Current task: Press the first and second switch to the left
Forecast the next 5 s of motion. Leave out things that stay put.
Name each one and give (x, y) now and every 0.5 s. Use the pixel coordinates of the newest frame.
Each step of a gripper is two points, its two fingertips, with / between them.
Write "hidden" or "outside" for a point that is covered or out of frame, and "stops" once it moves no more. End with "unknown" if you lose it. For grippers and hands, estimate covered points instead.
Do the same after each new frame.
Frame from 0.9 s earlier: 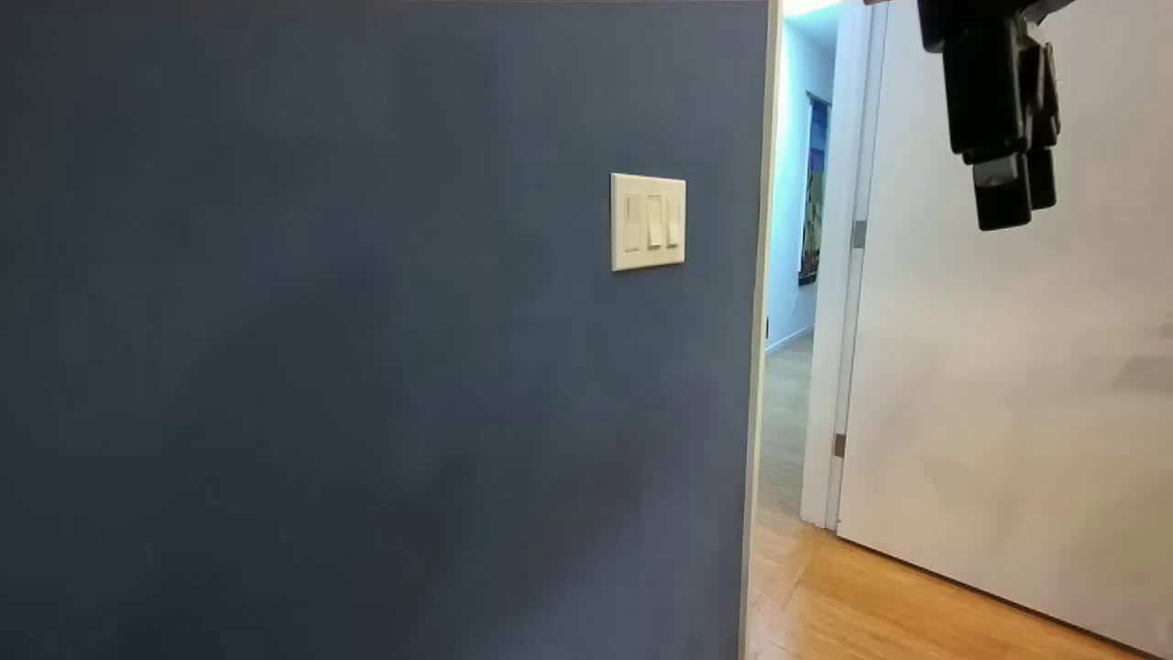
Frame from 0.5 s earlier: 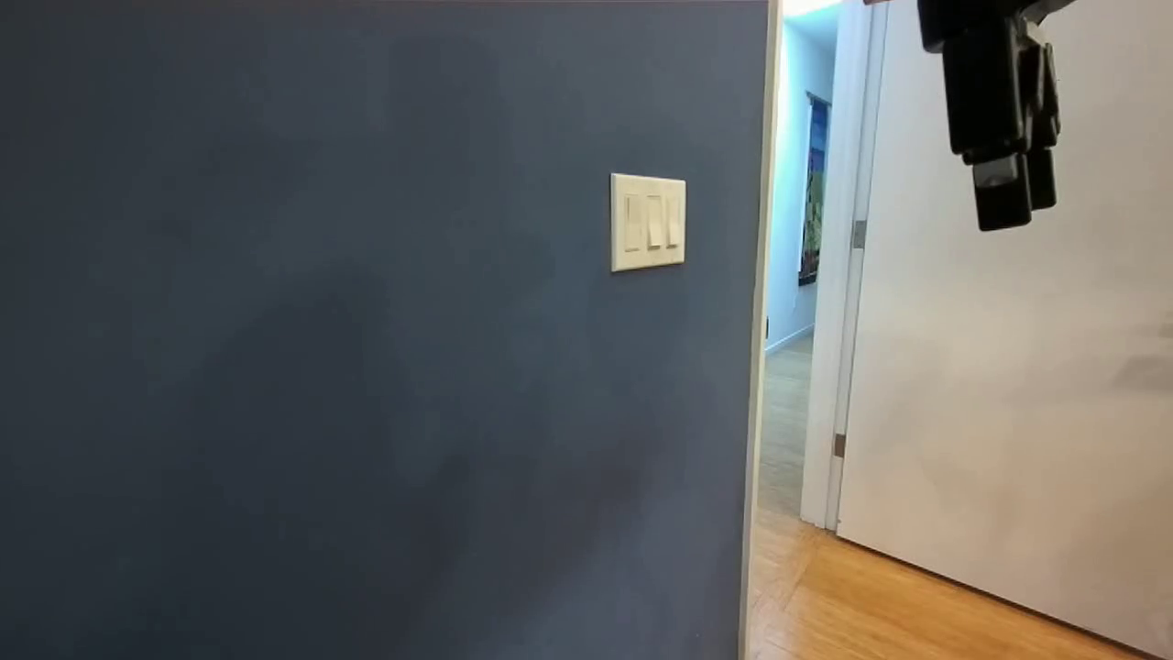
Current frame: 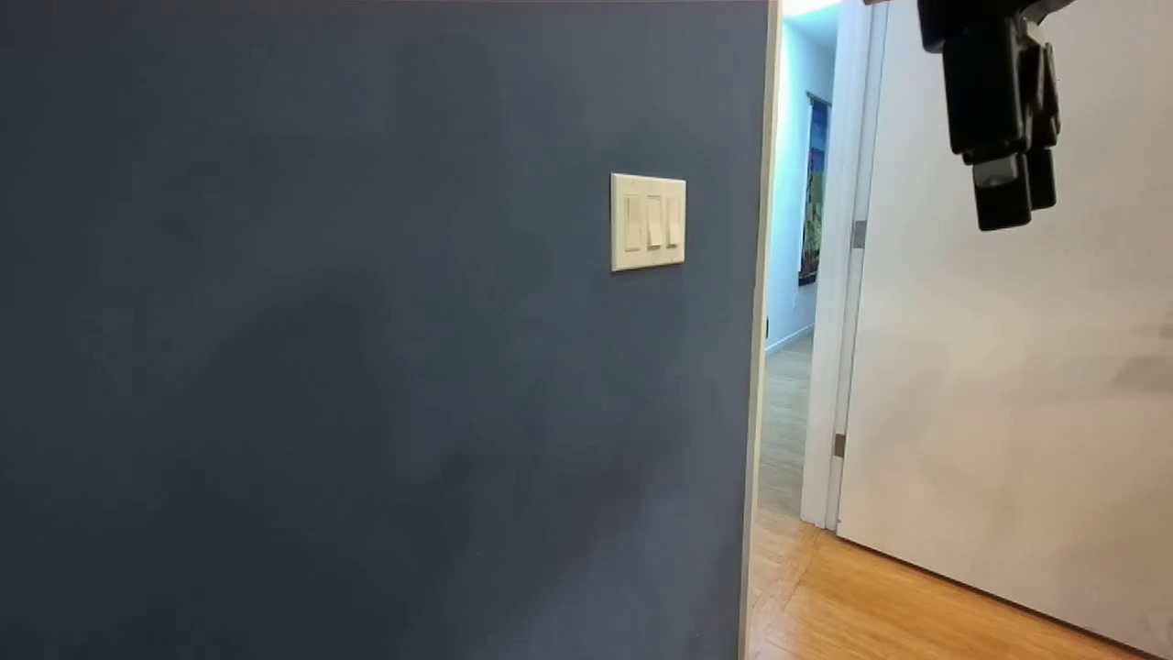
gripper: (1033, 212)/(1004, 230) (1031, 212)/(1002, 230) (908, 193)/(874, 207) (813, 210)/(786, 216) (734, 208)/(727, 208) (686, 194)/(685, 194) (653, 200)/(653, 200) (644, 209)/(643, 209) (641, 207)/(641, 207) (640, 207)/(639, 207) (660, 229)/(660, 229)

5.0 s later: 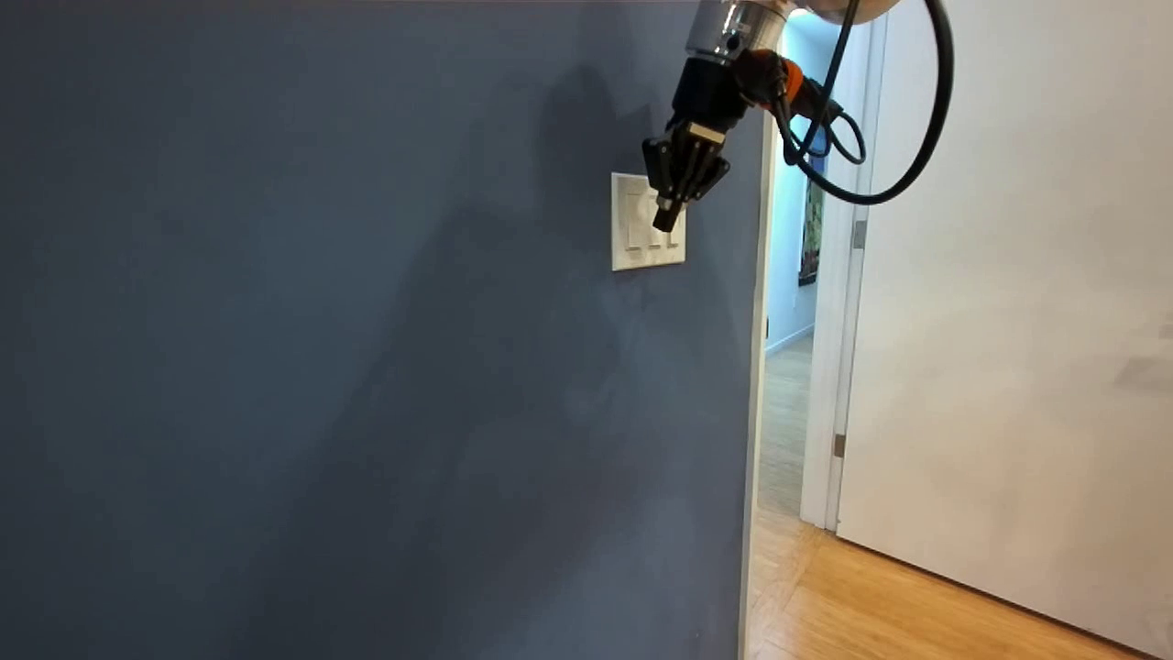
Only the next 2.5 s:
gripper: (660, 229)/(660, 229) (675, 239)/(674, 239) (661, 240)/(660, 240) (662, 244)/(662, 244) (702, 230)/(701, 230) (792, 134)/(774, 132)

